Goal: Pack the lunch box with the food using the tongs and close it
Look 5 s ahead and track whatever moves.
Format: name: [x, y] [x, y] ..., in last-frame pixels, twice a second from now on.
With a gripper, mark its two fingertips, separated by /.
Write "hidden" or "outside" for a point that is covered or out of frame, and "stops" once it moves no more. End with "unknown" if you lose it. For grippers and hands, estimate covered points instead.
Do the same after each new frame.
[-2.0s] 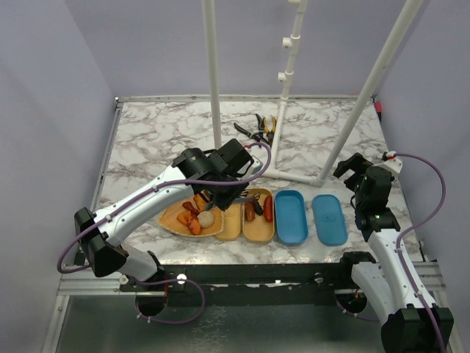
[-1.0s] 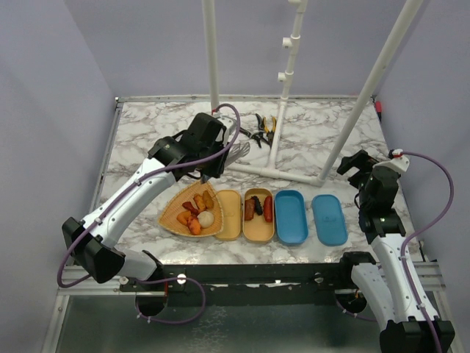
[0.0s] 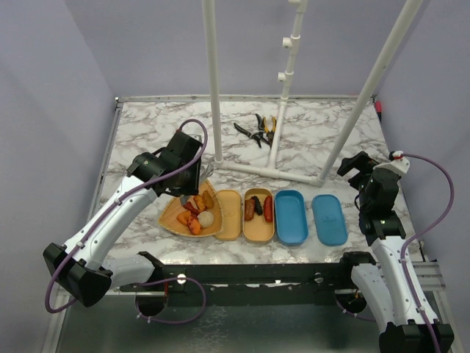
metal tongs: [198, 184] [193, 191] [191, 201] [191, 205] [193, 207] [194, 204] [198, 192] [211, 192] [229, 208] [251, 209] [259, 213]
small brown fried nugget: [208, 199] [208, 199] [208, 199] [208, 199] [208, 199] [211, 197] [219, 184] [238, 185] [260, 205] [282, 201] [288, 207]
robot's left gripper: [189, 190]/[197, 191] [184, 196]/[191, 197] [184, 206]/[191, 206] [186, 212]/[192, 213] [188, 216]/[194, 216] [189, 213]/[194, 213] [192, 199]/[196, 200] [199, 196]/[203, 197] [218, 212]/[221, 212] [242, 216]/[245, 217] [256, 220]/[259, 221]

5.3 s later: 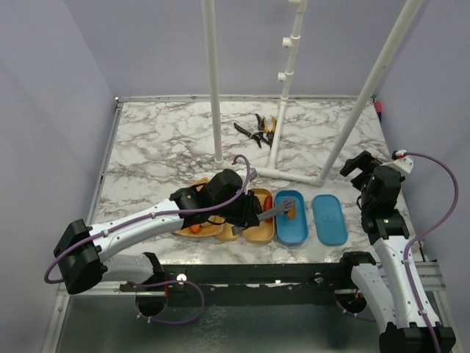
metal tongs: [264, 215] [268, 213] [255, 199] [239, 188] [218, 195] [205, 198] [195, 203] [190, 206] [188, 209] [190, 211] [191, 210]
robot's left gripper: [255, 222]/[259, 224] [256, 218]/[263, 221] [246, 188]/[253, 189] [230, 197]/[236, 199] [208, 202]/[214, 204] [194, 201]/[200, 203] [187, 213]/[193, 214] [181, 213]/[188, 214] [178, 217]/[187, 218] [179, 220]/[189, 220] [185, 218]/[192, 218]

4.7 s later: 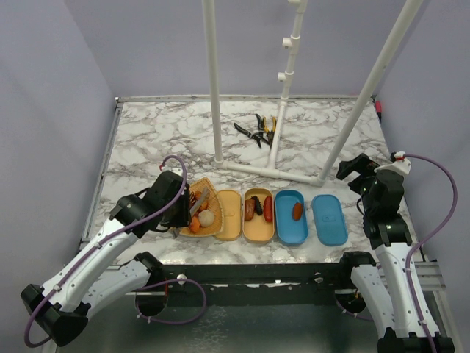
metal tongs: [191, 211] [192, 210] [193, 204] [195, 200] [193, 202] [195, 206] [202, 205] [211, 209] [223, 203] [238, 203] [259, 219]
orange chicken wing: [202, 201] [203, 202] [207, 199] [213, 196] [214, 197] [221, 199] [233, 198] [247, 204] [261, 200] [279, 203] [299, 223]
robot's left gripper: [181, 219]/[191, 220] [185, 218]/[191, 218] [186, 212]/[192, 212] [187, 209]/[192, 210] [186, 209]/[191, 210] [189, 215]/[193, 216] [193, 212]/[197, 214] [199, 217]/[203, 219] [212, 211]/[215, 213] [222, 206]/[225, 207] [247, 227]/[250, 229]

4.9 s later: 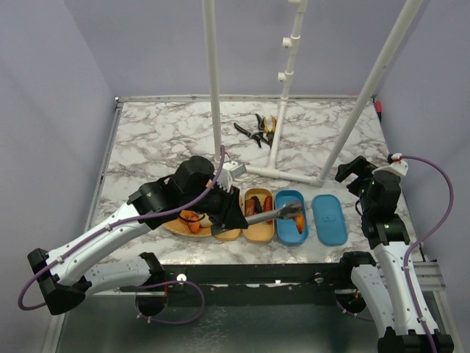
metal tongs: [258, 218] [260, 225] [262, 223] [260, 216] [256, 211] [254, 203] [252, 193] [236, 185] [214, 186] [197, 191] [192, 201]
orange chicken wing: [299, 222] [297, 229] [298, 228] [294, 222] [293, 218] [288, 217] [283, 216] stops
robot's left gripper: [245, 222]/[248, 224] [247, 231]/[250, 233] [251, 228]/[254, 230] [249, 221]/[252, 223] [245, 215]/[248, 217] [243, 214]/[248, 218] [240, 200]/[245, 205] [223, 186]/[230, 191] [199, 188]/[208, 192] [186, 197]/[195, 200] [179, 212]/[188, 213]

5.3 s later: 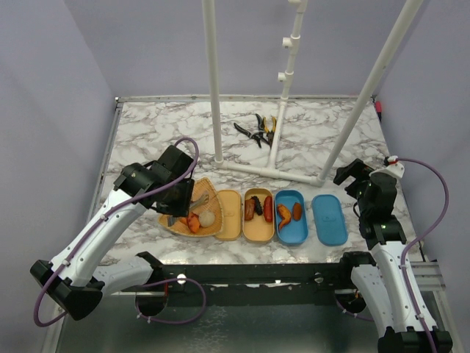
metal tongs: [189, 208] [192, 212] [193, 213] [192, 214] [190, 213] [191, 207] [192, 208] [197, 212] [198, 213] [199, 205] [217, 207]
round white bun: [206, 218] [206, 218] [206, 218] [207, 218] [209, 216] [216, 210] [214, 211] [214, 212] [213, 211] [215, 201] [233, 204]
robot's left gripper: [177, 213]/[188, 215] [181, 219]/[192, 221] [181, 219]/[192, 221] [180, 219]/[191, 221] [183, 222]/[188, 223] [187, 213]/[191, 213] [184, 212]/[194, 214] [185, 218]/[195, 220] [188, 219]/[197, 221] [189, 212]/[196, 213] [218, 213]/[223, 216]

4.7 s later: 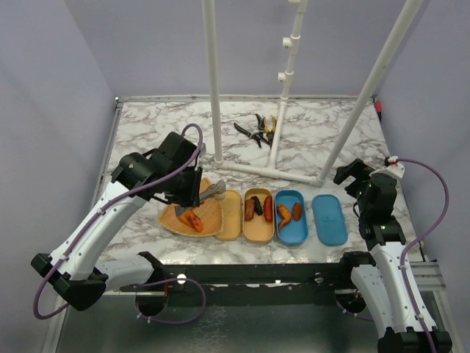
metal tongs: [201, 197] [227, 214] [242, 223] [241, 226] [243, 228] [231, 219] [216, 207] [205, 204] [193, 206] [188, 208] [189, 211]
round white bun: [218, 193] [244, 212] [259, 222] [256, 225] [255, 229] [257, 229] [260, 229] stops
robot's left gripper: [193, 203]/[199, 205] [224, 219]/[230, 222] [234, 225]/[239, 229] [231, 229]/[237, 233] [229, 229]/[238, 235] [231, 225]/[241, 231] [220, 210]/[230, 216] [192, 209]/[203, 212] [182, 210]/[192, 212] [175, 209]/[187, 212] [177, 214]/[189, 217]

